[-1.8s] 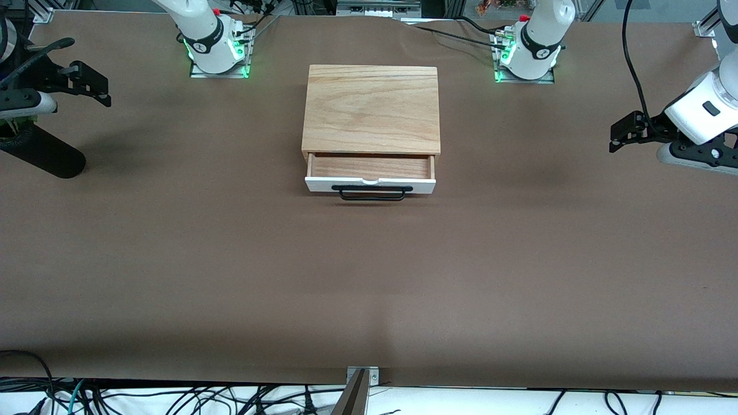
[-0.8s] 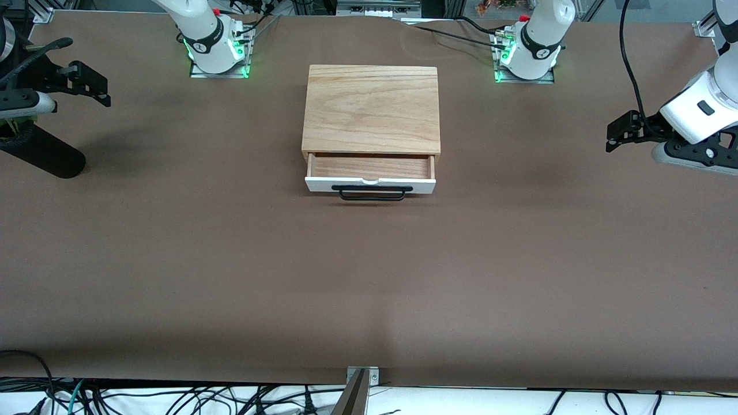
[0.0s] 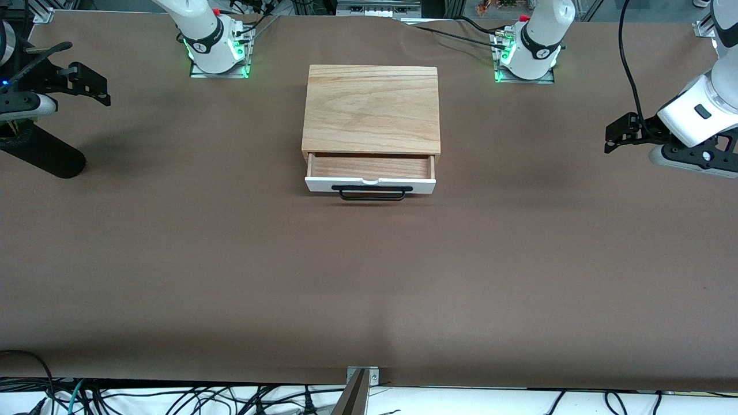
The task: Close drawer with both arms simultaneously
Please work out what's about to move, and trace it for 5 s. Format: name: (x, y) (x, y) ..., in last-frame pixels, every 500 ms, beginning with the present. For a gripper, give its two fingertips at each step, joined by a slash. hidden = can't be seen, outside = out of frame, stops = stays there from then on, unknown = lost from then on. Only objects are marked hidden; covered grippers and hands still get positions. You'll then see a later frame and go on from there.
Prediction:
robot's left gripper: (607, 149)/(653, 158) (605, 148)/(650, 157) (584, 147)/(624, 158) (538, 154)/(568, 167) (489, 167)/(505, 180) (445, 188)/(448, 199) (426, 195)/(425, 205) (399, 193)/(399, 200) stops
robot's right gripper: (58, 107)/(107, 102) (68, 107)/(114, 100) (69, 107)/(115, 100) (70, 108)/(116, 100) (142, 127)/(174, 109) (223, 165)/(237, 145) (271, 204)/(272, 188) (322, 213)/(324, 201) (340, 204)/(341, 192) (347, 196)/(347, 188) (348, 193)/(348, 189)

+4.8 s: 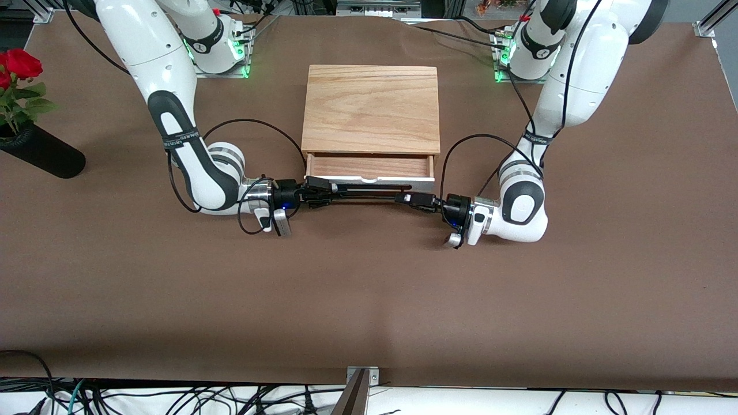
white-front wooden drawer: (371, 145) (371, 144) (371, 143) (371, 142) (371, 136) (371, 130) (371, 123) stops
robot's left gripper: (395, 196)/(396, 197) (396, 196)/(396, 197) (396, 195)/(396, 196) (395, 191)/(395, 193) (395, 182)/(395, 183) (395, 171)/(395, 172) (393, 169)/(393, 170) (396, 180)/(395, 183) (409, 194)/(421, 200) (445, 211)/(465, 220) (498, 213)/(534, 224)
robot's right gripper: (348, 194)/(348, 188) (349, 193)/(349, 190) (349, 192)/(349, 189) (349, 188)/(349, 185) (350, 179)/(349, 176) (351, 167)/(350, 164) (352, 165)/(352, 161) (349, 176)/(347, 161) (301, 202)/(302, 184) (219, 190)/(234, 167) (132, 165)/(164, 144)

